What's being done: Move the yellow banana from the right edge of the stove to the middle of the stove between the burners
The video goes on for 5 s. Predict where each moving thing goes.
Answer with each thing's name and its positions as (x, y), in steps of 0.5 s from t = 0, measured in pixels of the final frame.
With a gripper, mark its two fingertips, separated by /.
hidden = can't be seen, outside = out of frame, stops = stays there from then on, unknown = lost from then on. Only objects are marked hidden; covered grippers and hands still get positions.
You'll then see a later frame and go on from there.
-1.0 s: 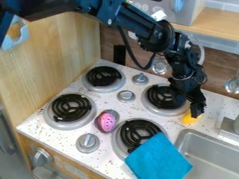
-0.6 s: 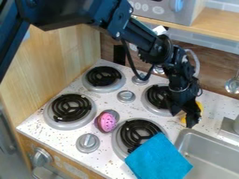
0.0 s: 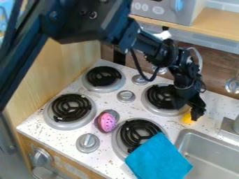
yellow banana: (193, 113) (193, 113) (192, 112) (191, 114) (190, 115) (183, 102) (164, 92) (152, 93) (152, 89) (148, 91) (136, 93)
black robot gripper: (178, 109)/(195, 120) (180, 109)/(197, 119) (184, 109)/(201, 120) (183, 113)/(197, 123) (182, 117)/(194, 126) (176, 104)/(190, 112) (156, 96)/(172, 99) (146, 97)/(160, 100) (146, 92)/(159, 95) (142, 94)/(155, 97) (128, 96)/(142, 99)

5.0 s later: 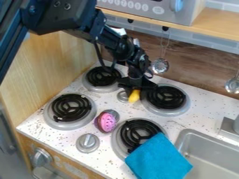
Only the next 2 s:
black robot gripper: (128, 96)/(142, 99) (126, 97)/(142, 101) (127, 94)/(146, 97) (130, 91)/(151, 92) (132, 89)/(154, 90)

